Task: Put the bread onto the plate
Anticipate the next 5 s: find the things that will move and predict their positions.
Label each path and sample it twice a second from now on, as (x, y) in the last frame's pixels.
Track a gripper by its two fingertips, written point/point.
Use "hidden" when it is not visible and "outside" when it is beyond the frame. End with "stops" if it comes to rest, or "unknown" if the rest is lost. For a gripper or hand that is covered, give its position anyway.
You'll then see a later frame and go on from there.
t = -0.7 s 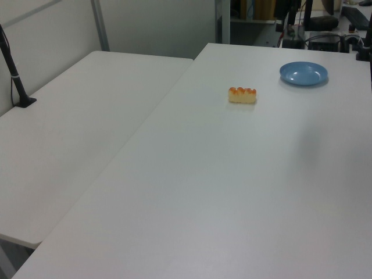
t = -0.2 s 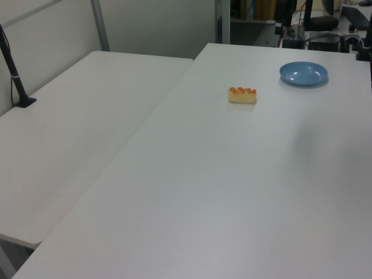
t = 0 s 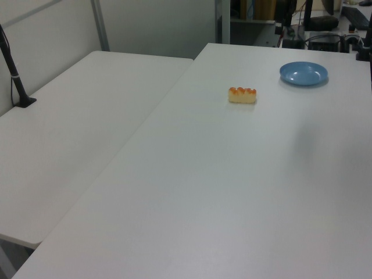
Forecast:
bread: (242, 95) (242, 95) (242, 95) (242, 95) (242, 94) (241, 92) (269, 75) (294, 64) (306, 68) stops
gripper: (287, 27)/(279, 34) (281, 27)/(274, 36) (266, 52)/(259, 63) (256, 72)/(249, 83) (252, 86)/(244, 97) (247, 90)/(244, 93) (271, 65)/(269, 67) (299, 59)/(299, 61) (311, 67)/(311, 68) (311, 66)/(310, 70) (315, 55)/(309, 66)

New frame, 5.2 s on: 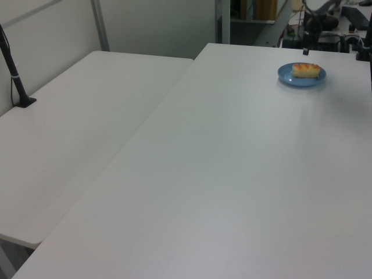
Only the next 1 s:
gripper: (315, 43)/(306, 53) (303, 27)/(289, 35) (279, 36)/(262, 43)

